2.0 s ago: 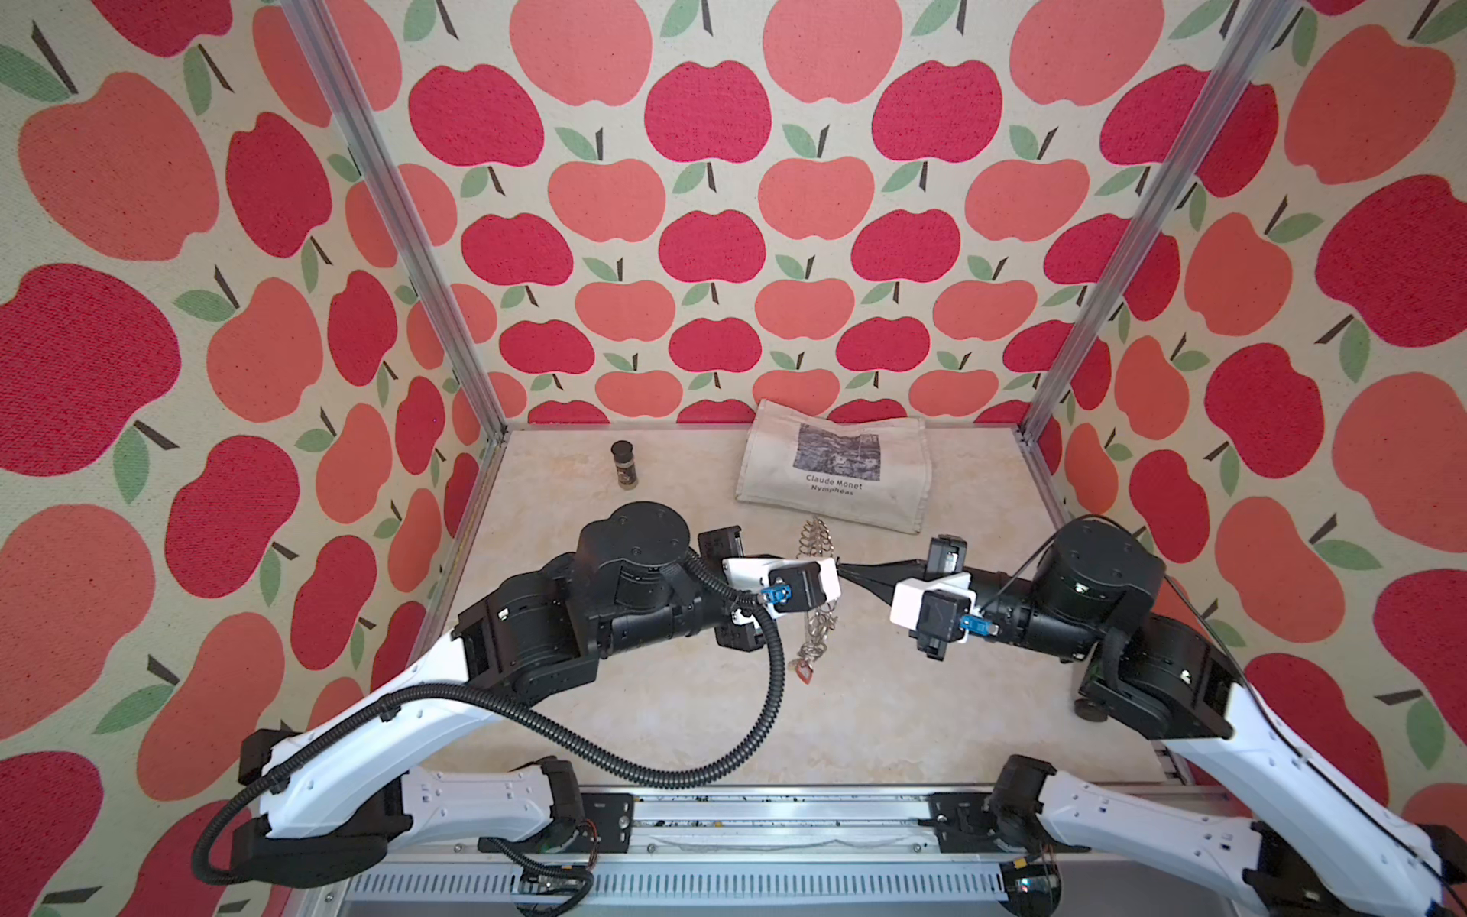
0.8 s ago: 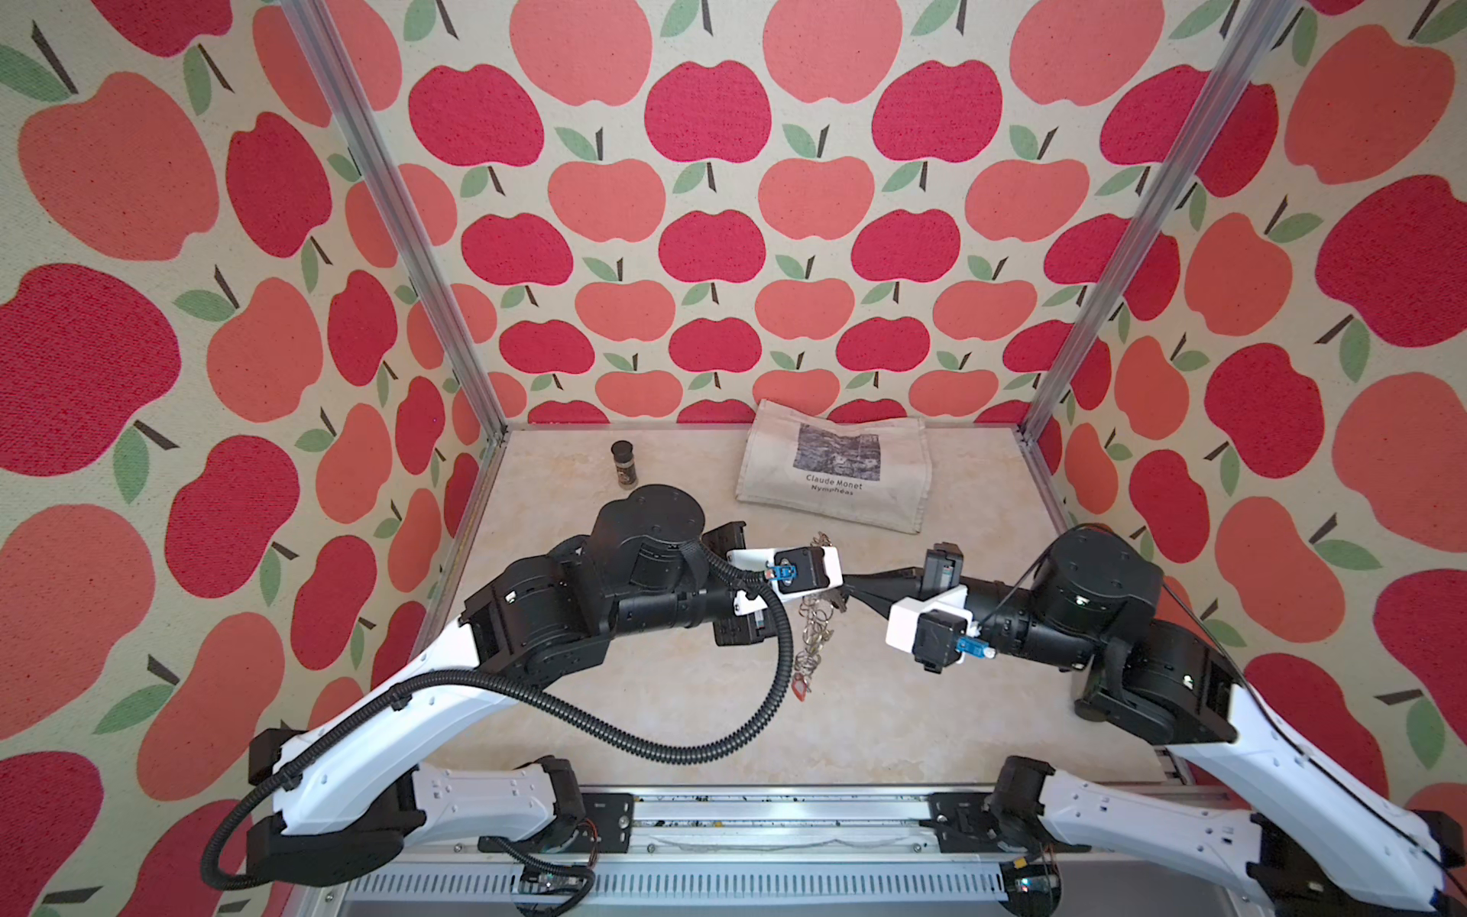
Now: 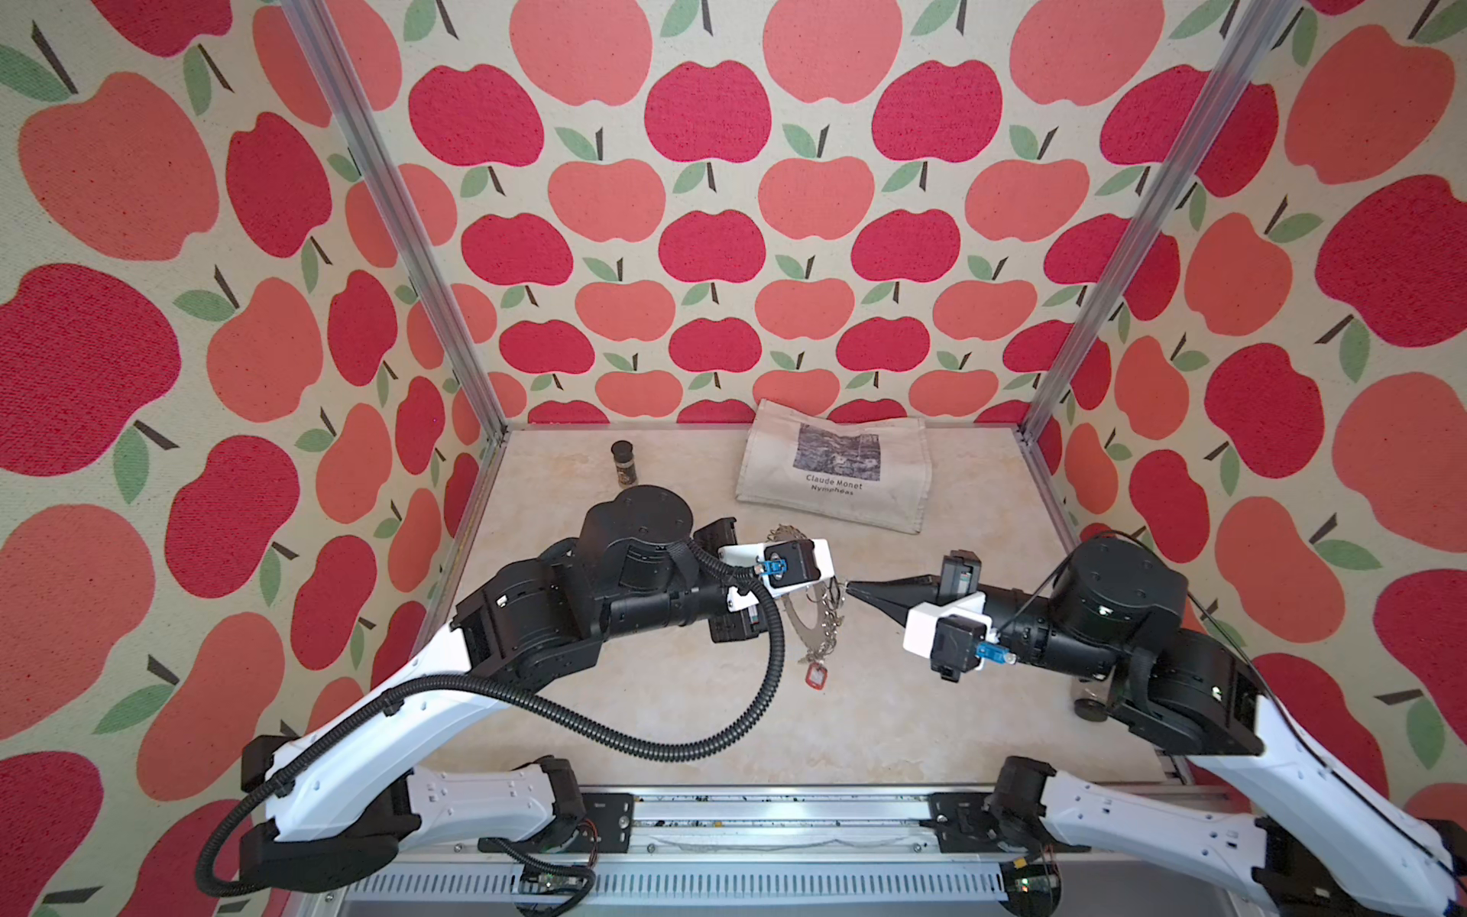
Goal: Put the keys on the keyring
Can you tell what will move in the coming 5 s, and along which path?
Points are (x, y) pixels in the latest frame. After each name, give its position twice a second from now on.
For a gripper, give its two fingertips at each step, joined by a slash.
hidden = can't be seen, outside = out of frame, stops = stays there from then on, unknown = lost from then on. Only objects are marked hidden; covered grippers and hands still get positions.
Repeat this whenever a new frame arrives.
key with black tag: (839, 601) (831, 582) (837, 574) (835, 566) (834, 564) (834, 567) (834, 569) (834, 569) (833, 569) hidden hidden
robot's right gripper: (847, 587)/(848, 587) (840, 570)/(840, 569) (855, 566)/(855, 565) (844, 555)/(844, 555) (845, 553)/(845, 553) (845, 555)/(845, 555) stops

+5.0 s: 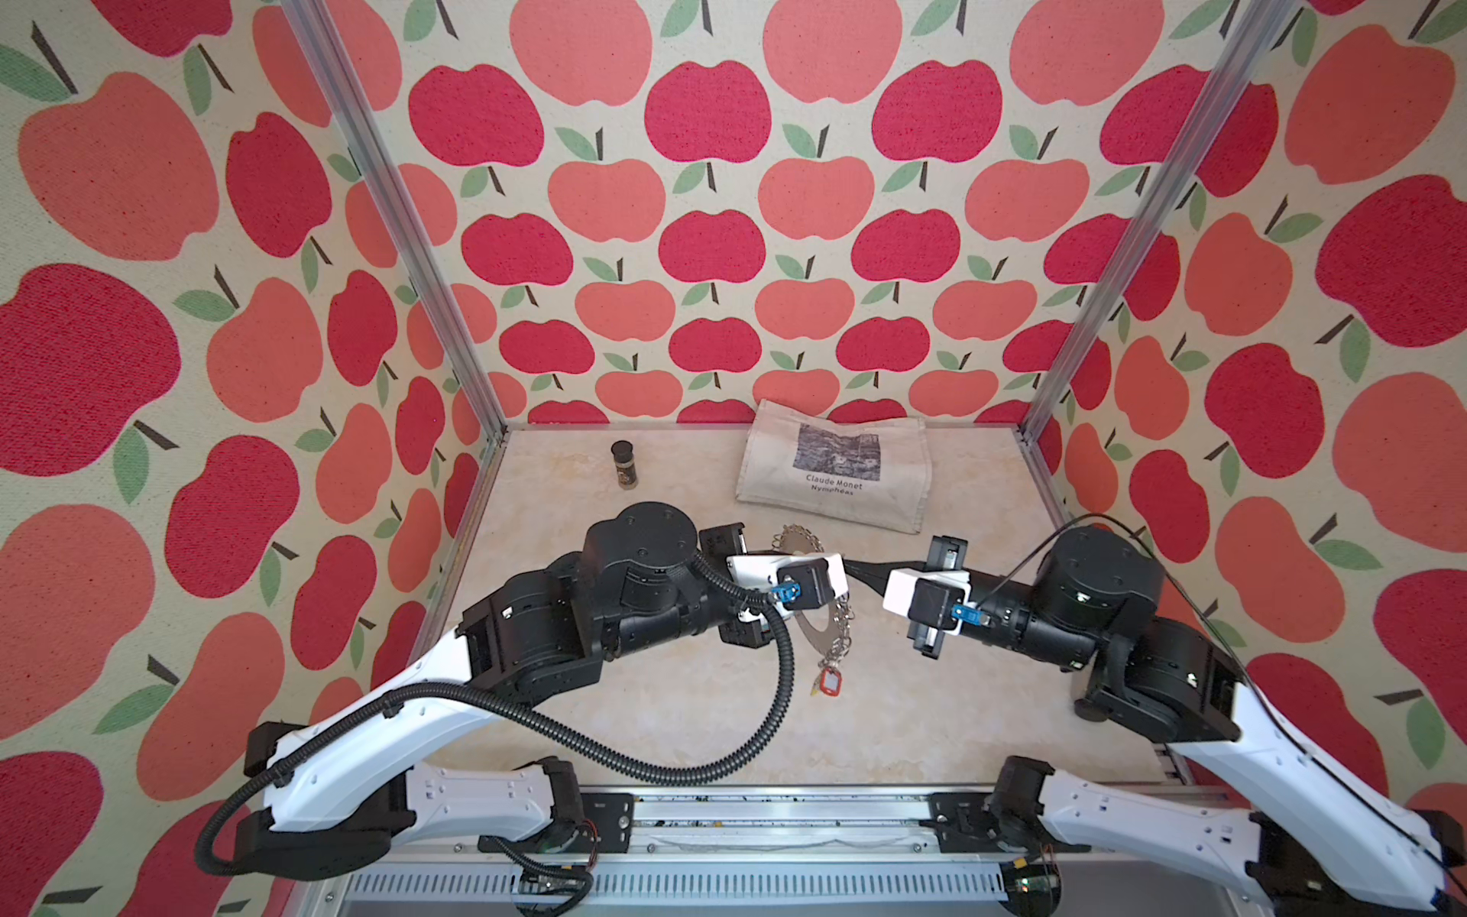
robot's right gripper: (839, 565)/(839, 565) (839, 567)/(839, 566) (838, 570)/(838, 569) (836, 575)/(836, 574) (832, 582)/(832, 582) (834, 585)/(834, 585) (826, 596)/(826, 596) (826, 612)/(826, 612) (853, 576)/(853, 576) stops

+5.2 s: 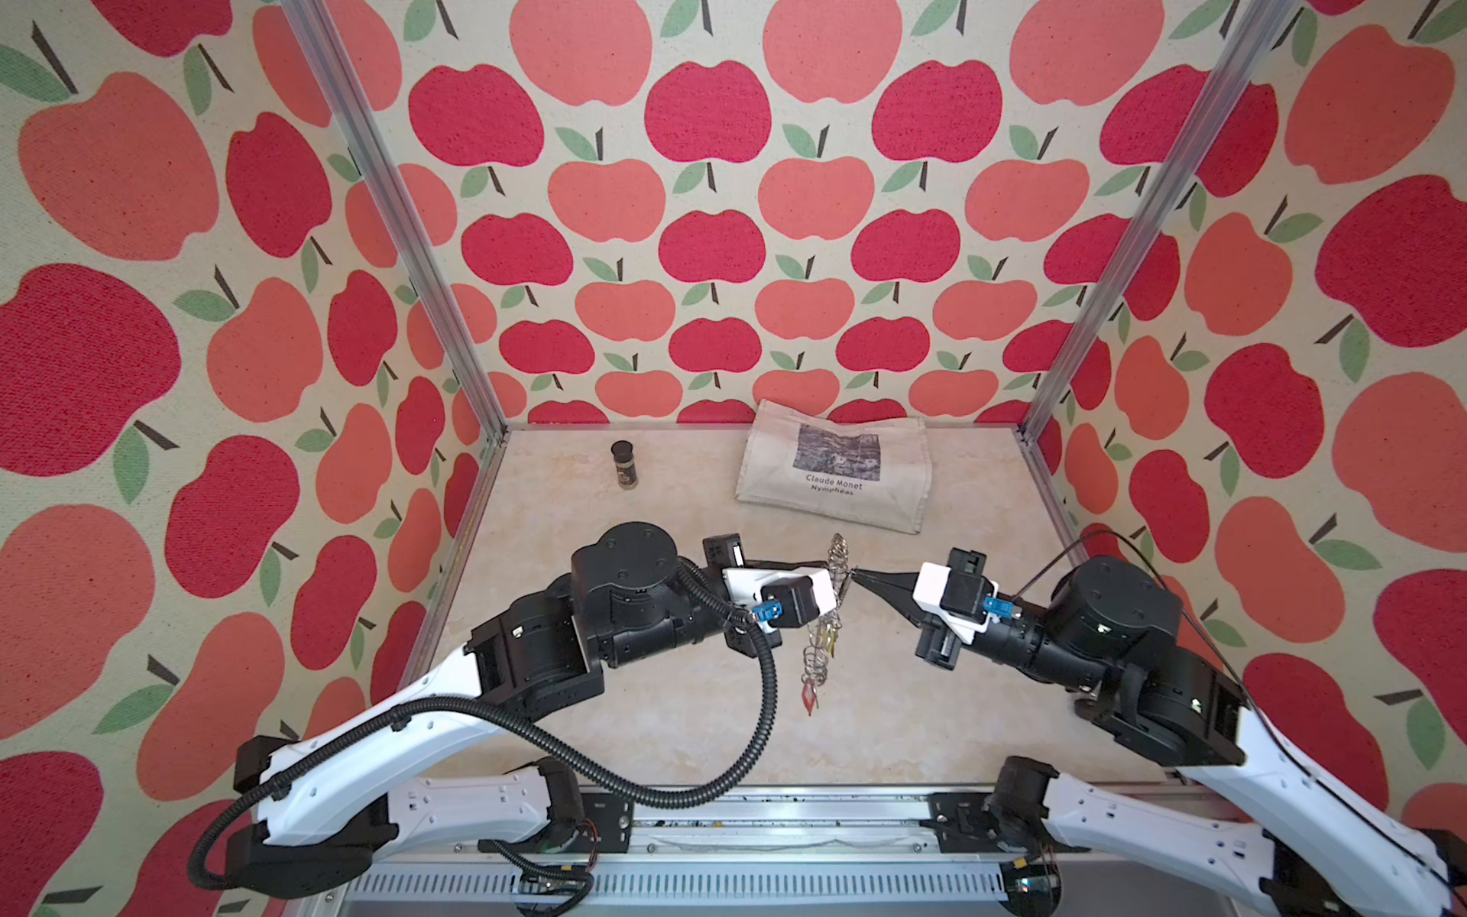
metal keyring disc with rings and red tag: (825, 614) (822, 598) (818, 582) (823, 606) (819, 592) (827, 602) (831, 615) (834, 617) (820, 593) (825, 608) (825, 606)

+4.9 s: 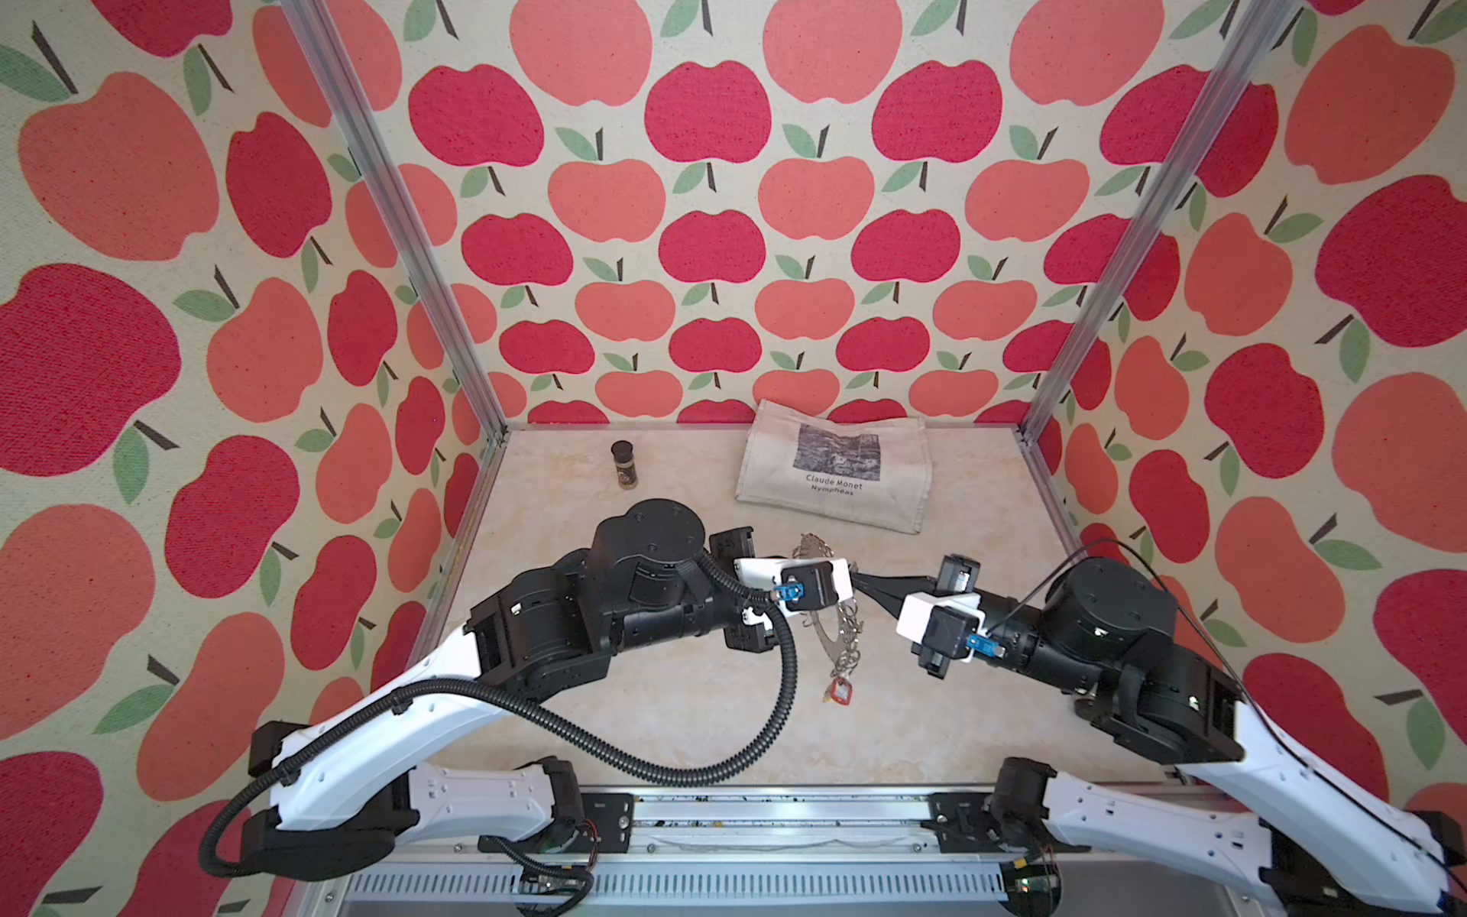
robot's right gripper: (845, 578)/(845, 577) (840, 579)/(840, 579) (840, 581)/(840, 581) (841, 583)/(841, 583) (841, 586)/(841, 585) (834, 604)/(834, 603) (843, 602)/(843, 602) (873, 569)/(873, 568) (871, 575)/(871, 575) (857, 575)/(857, 574) (855, 565)/(855, 564)

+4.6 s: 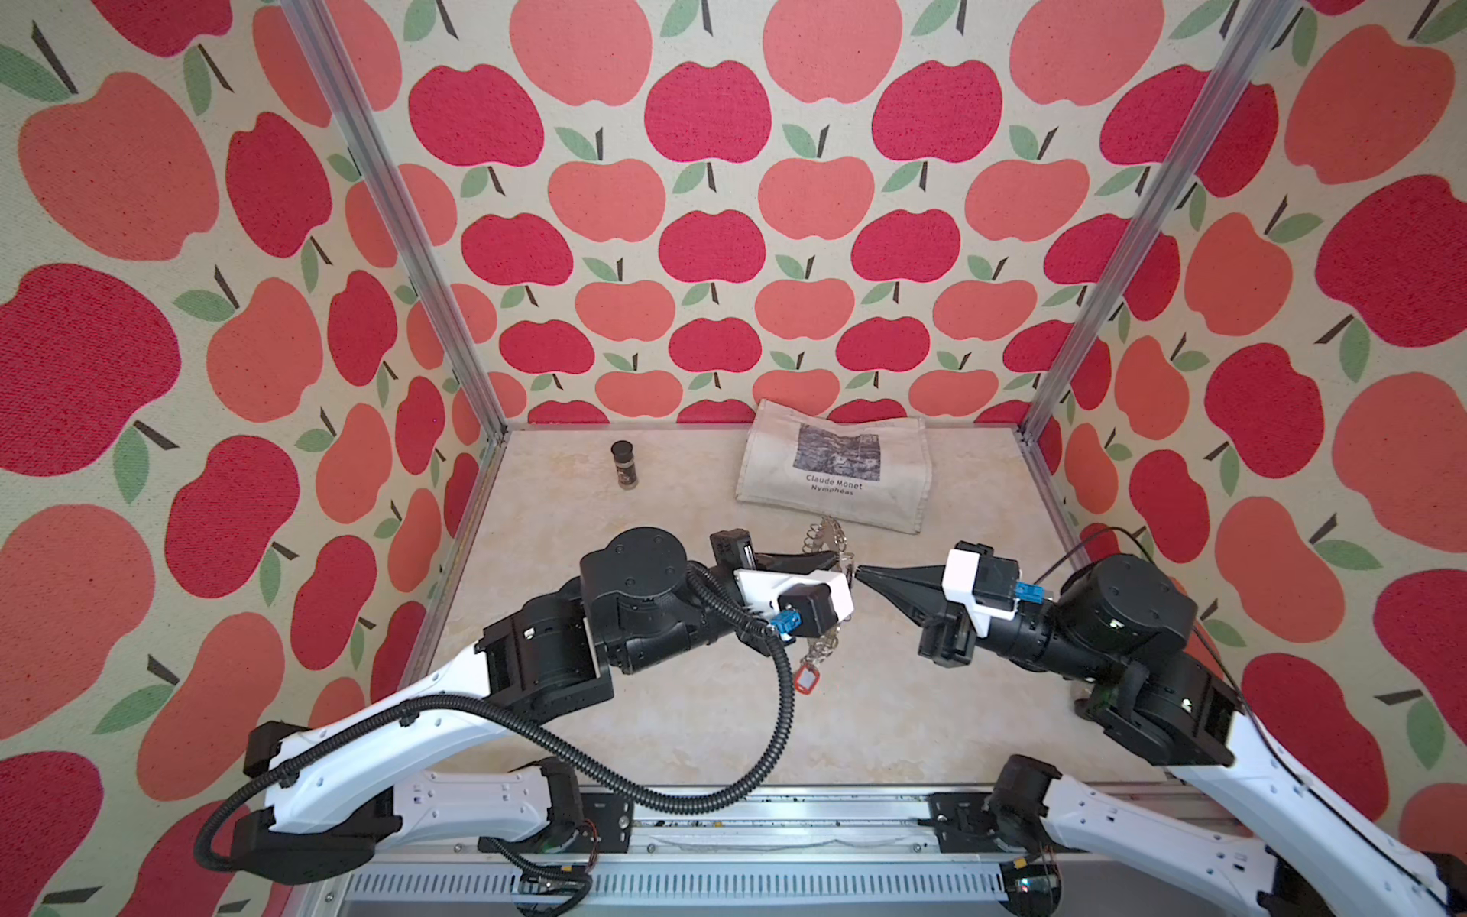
robot's right gripper: (857, 572)/(857, 572) (855, 564)/(855, 563) (854, 556)/(854, 555) (855, 553)/(855, 553) (842, 555)/(842, 555) (843, 557)/(843, 556) (857, 574)/(869, 536) (853, 566)/(858, 539) (845, 560)/(848, 539) (836, 562)/(838, 546) (837, 559)/(837, 551)

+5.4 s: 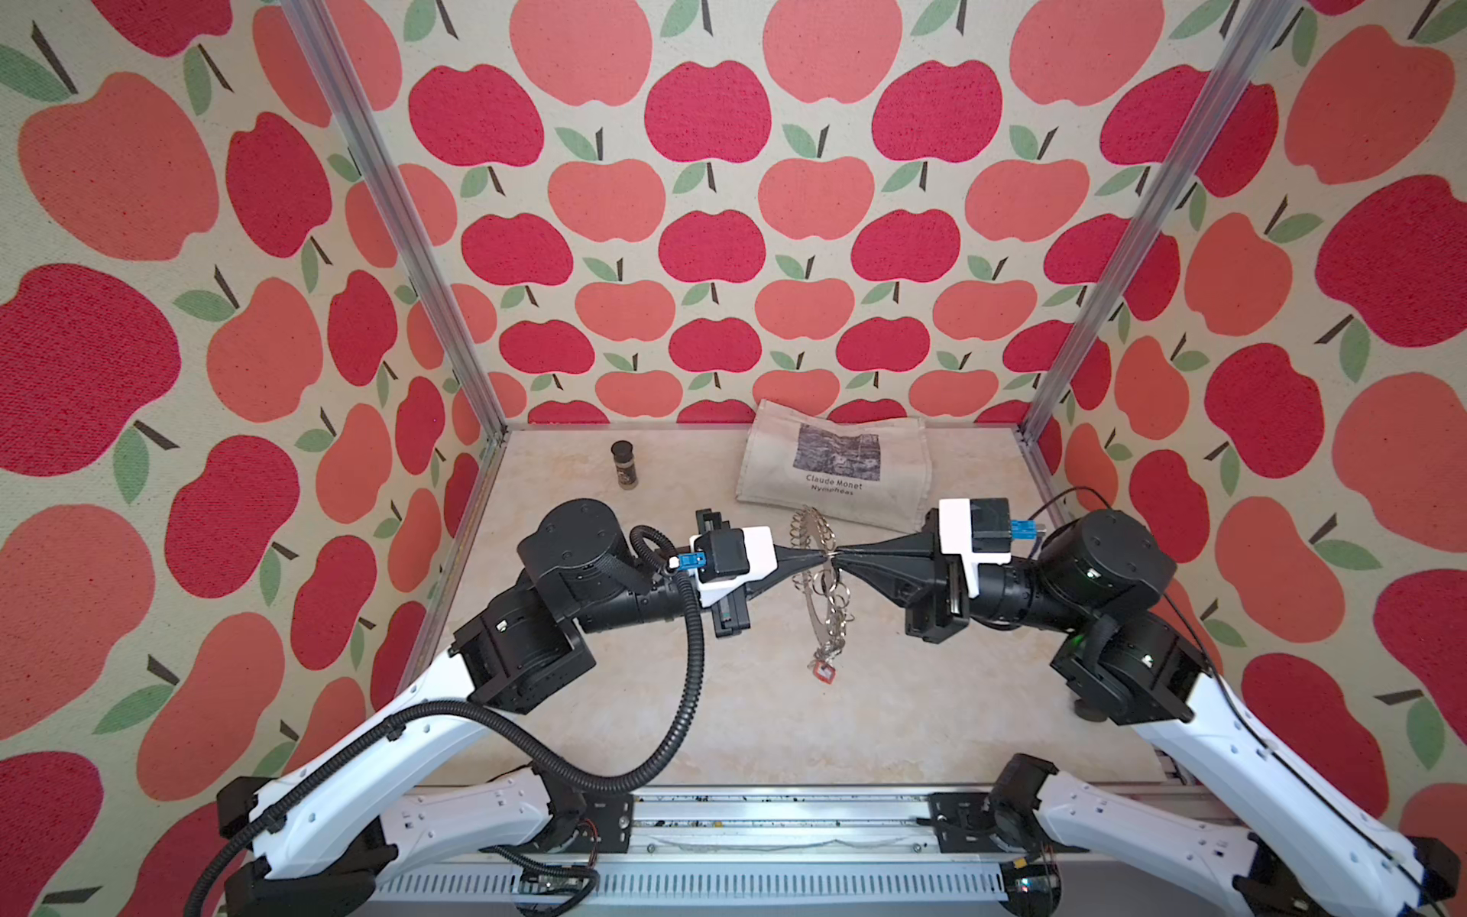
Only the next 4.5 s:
metal keyring disc with rings and red tag: (821, 585) (818, 608) (830, 630) (828, 625) (828, 628) (824, 632) (814, 638) (818, 630) stops
key with black tag: (830, 578) (830, 594) (844, 614) (841, 620) (840, 622) (837, 622) stops
robot's left gripper: (823, 555)/(823, 556) (799, 531)/(812, 566) (804, 556)/(826, 614) (830, 591)/(836, 613) (834, 599)/(836, 605) (836, 603)/(837, 604) (823, 598)/(823, 599) stops
robot's right gripper: (836, 555)/(836, 554) (831, 571)/(831, 570) (845, 592)/(845, 591) (842, 599)/(842, 598) (841, 604)/(841, 603) (842, 605)/(842, 604) (847, 613)/(846, 592) (848, 608)/(847, 583) (841, 603)/(840, 589) (838, 600)/(838, 600)

